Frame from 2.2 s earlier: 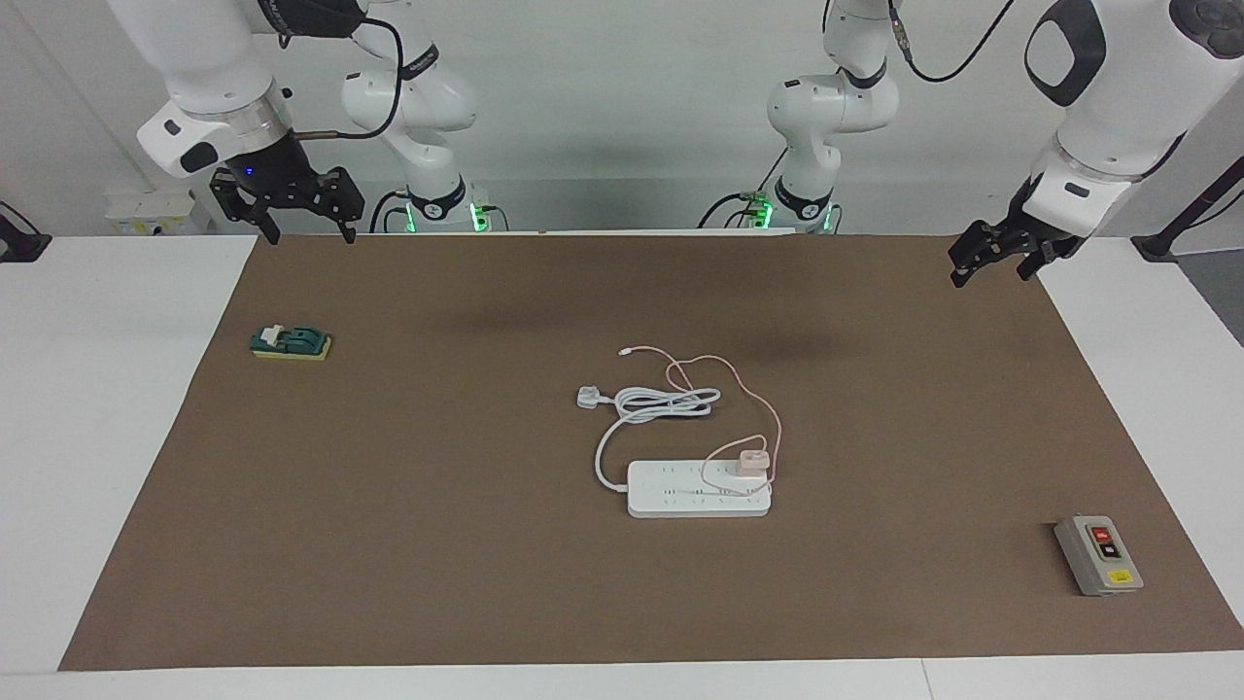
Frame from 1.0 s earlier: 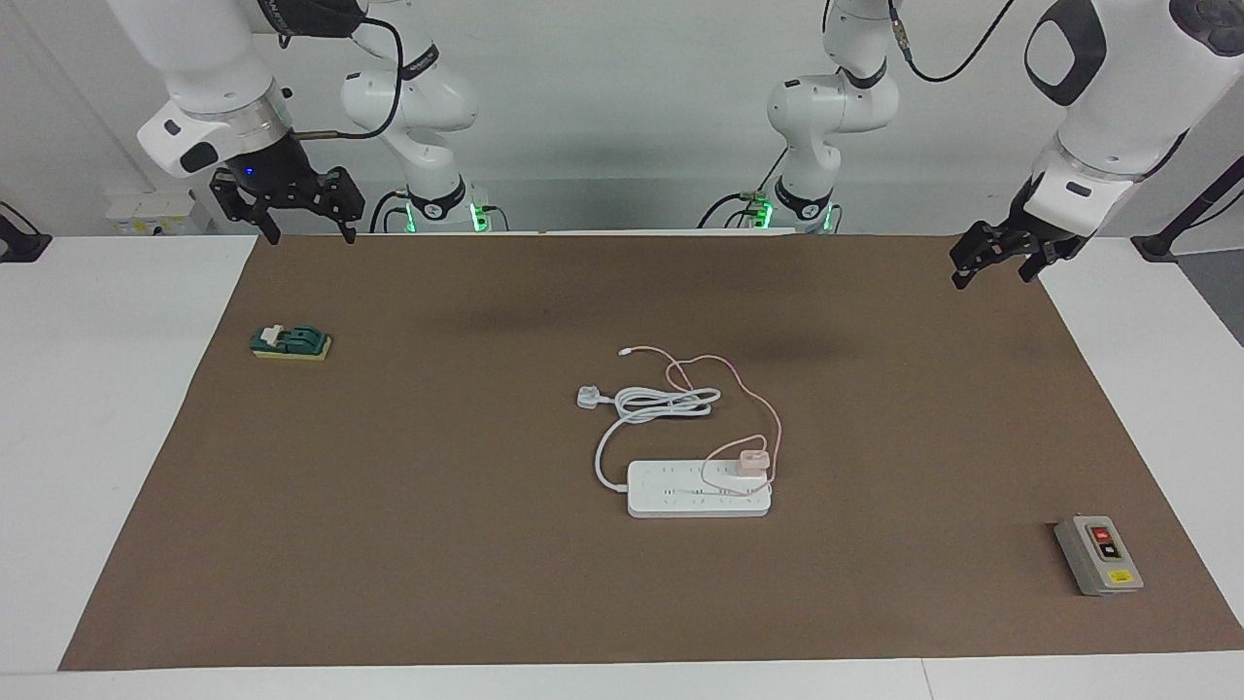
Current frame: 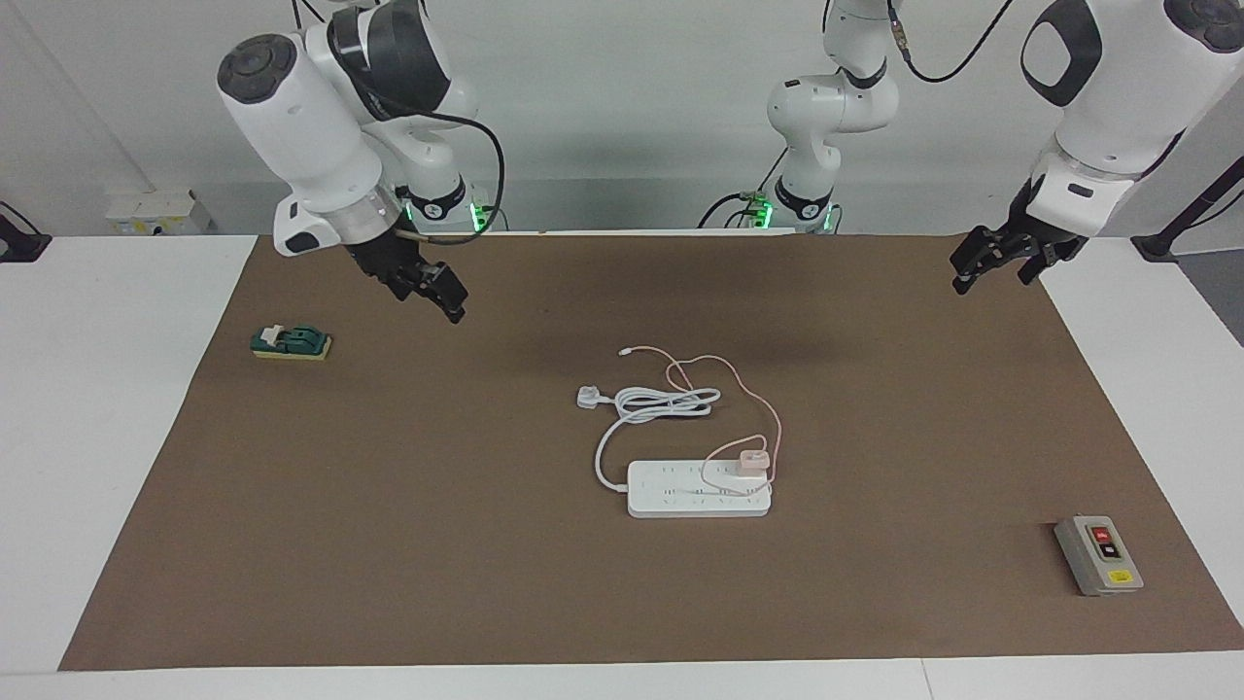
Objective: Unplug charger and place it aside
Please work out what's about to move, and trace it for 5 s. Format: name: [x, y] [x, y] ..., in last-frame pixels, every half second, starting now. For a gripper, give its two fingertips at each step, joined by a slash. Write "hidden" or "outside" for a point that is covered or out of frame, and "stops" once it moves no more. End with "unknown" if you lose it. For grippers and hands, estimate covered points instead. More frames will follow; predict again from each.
robot's left gripper: [963, 288]/[1023, 279] [966, 292]/[1021, 278] [941, 336]/[976, 305] [904, 413]/[909, 362] [878, 462]/[860, 405] [820, 482]/[801, 428] [769, 487]/[753, 435] [757, 481]/[744, 430] [759, 484]/[746, 435] [754, 474]/[749, 456] [754, 474]/[750, 457]
robot's right gripper: [406, 294]/[455, 315] [507, 350]/[540, 384] [565, 391]/[587, 435] [620, 421]/[635, 469] [646, 436]/[657, 488] [659, 440]/[670, 491] [658, 450]/[669, 502] [653, 460]/[665, 511] stops

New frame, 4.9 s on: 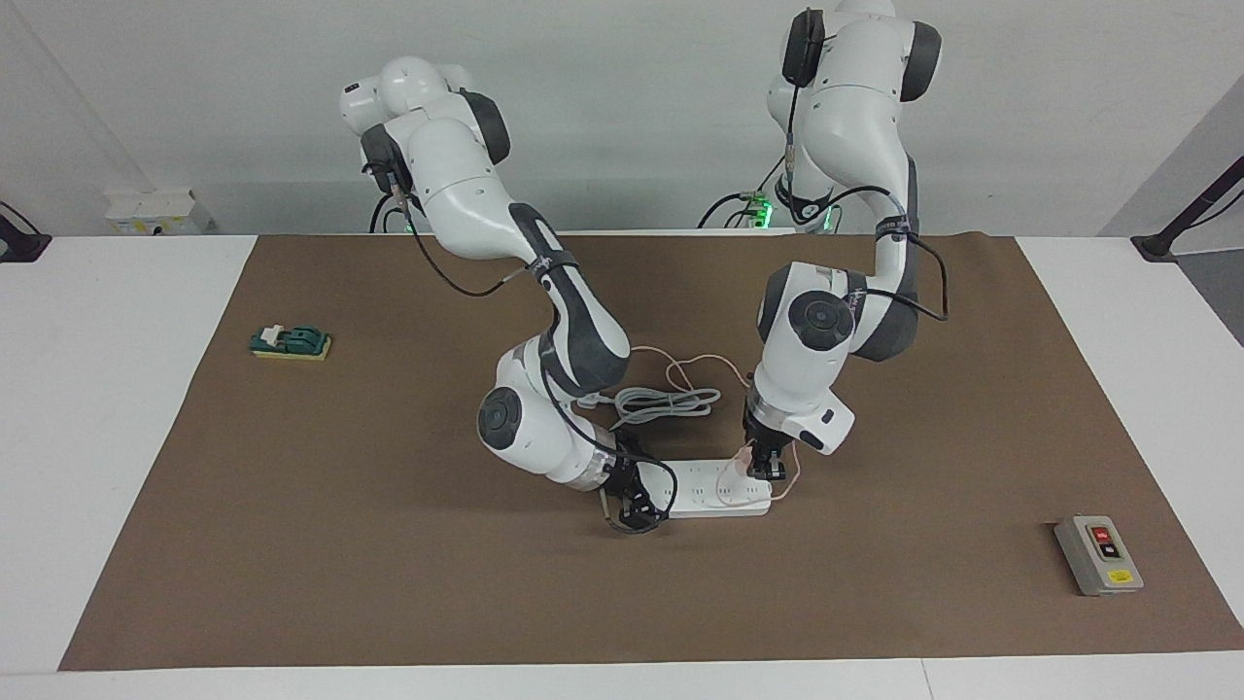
pink charger with cable: [752, 461] [754, 458] [790, 450] [887, 431] [990, 406] [995, 406] [968, 413] [958, 402] stops
robot's left gripper: [754, 474]/[750, 457] [754, 472]/[751, 455] [833, 460]/[828, 442] [933, 433]/[927, 414] [1006, 415]/[1003, 397] [995, 411]/[996, 393] [992, 412]/[1000, 369] [1001, 372]/[1031, 336] [973, 292]/[1025, 274] [969, 268]/[1027, 259] [966, 278]/[1025, 271]
robot's right gripper: [652, 466]/[663, 515] [652, 466]/[663, 515] [652, 466]/[663, 515] [652, 466]/[663, 515] [651, 466]/[664, 515] [656, 447]/[671, 498] [620, 419]/[636, 472] [570, 396]/[582, 451] [481, 354]/[501, 403] [413, 361]/[450, 397] [323, 355]/[384, 360]

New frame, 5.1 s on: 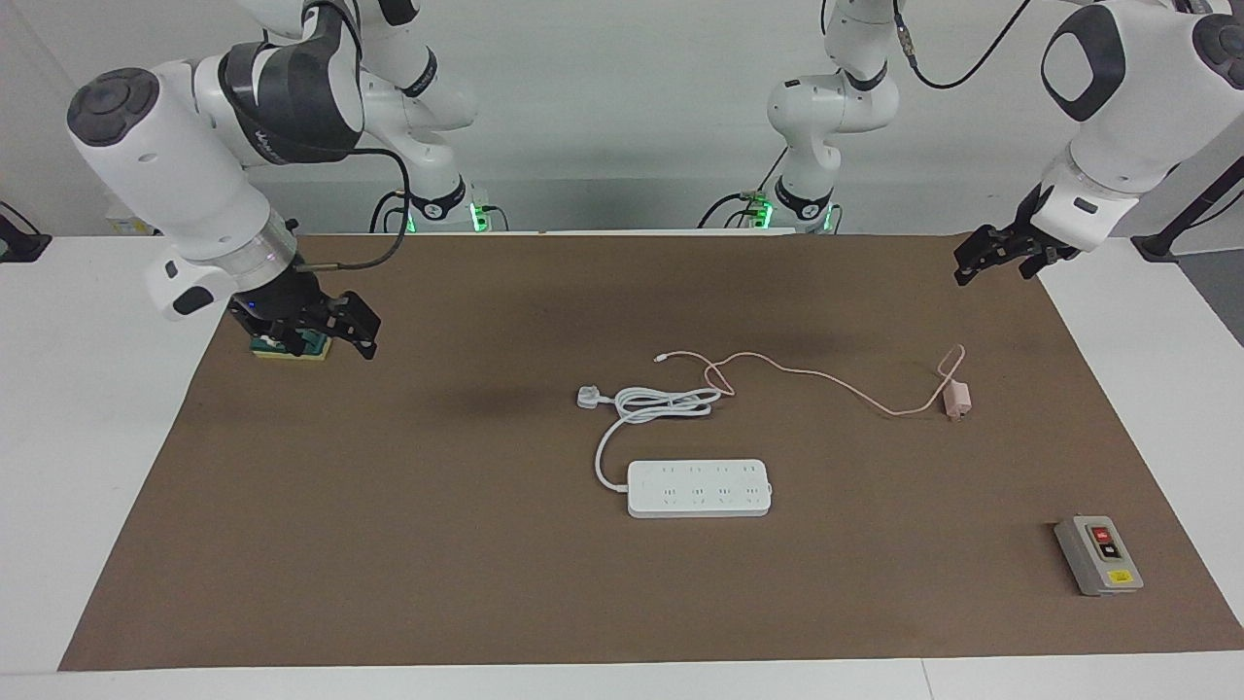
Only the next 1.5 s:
robot's right gripper: [306, 350]/[370, 352] [252, 280]/[325, 276] [258, 265]/[328, 261] [259, 264]/[329, 260]

